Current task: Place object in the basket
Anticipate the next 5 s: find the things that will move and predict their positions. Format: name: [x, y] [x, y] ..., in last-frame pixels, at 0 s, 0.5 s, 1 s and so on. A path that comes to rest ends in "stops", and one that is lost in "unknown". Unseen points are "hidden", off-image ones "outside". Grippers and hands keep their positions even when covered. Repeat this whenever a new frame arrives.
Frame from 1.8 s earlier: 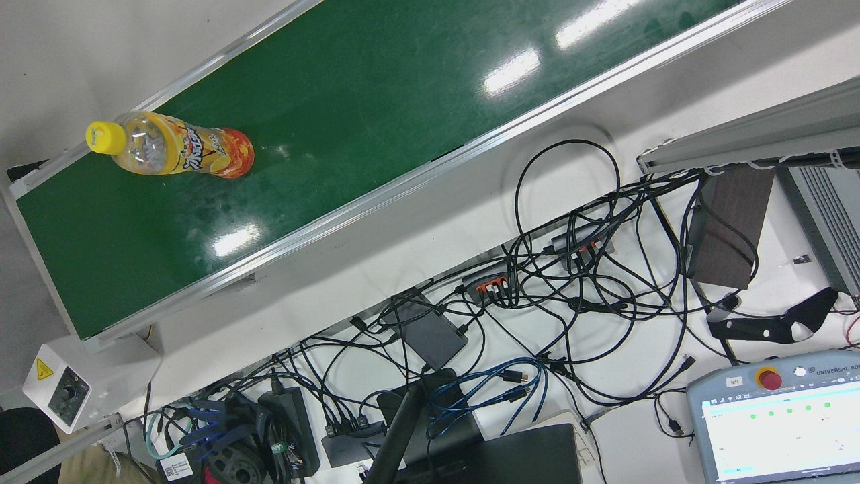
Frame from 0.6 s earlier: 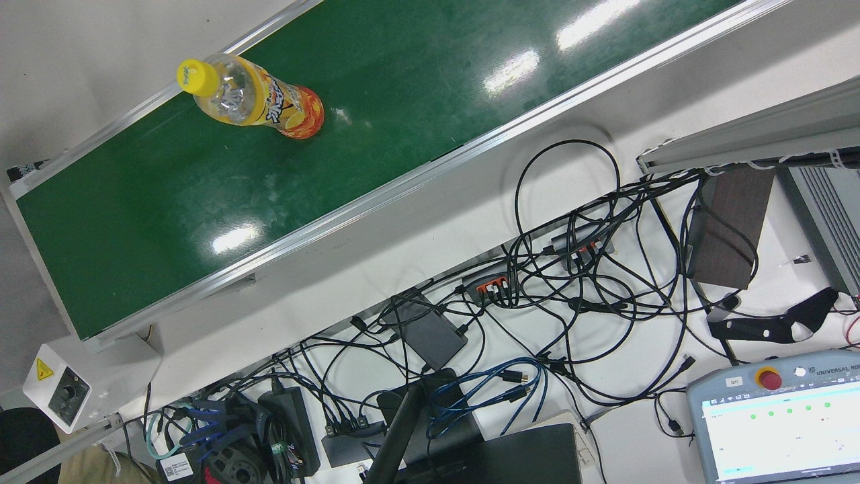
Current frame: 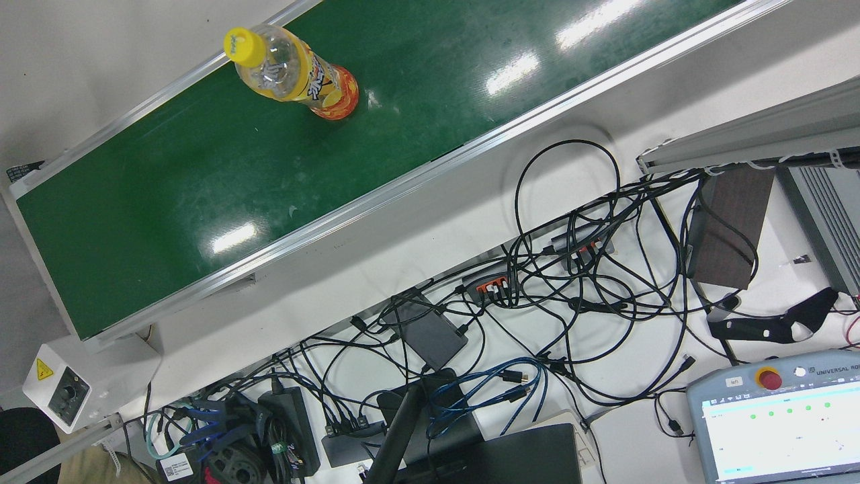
iced tea bottle with yellow cap: [293, 73] [328, 51] [363, 31] [398, 13] [436, 7] [476, 3] [511, 0] hidden hidden hidden hidden

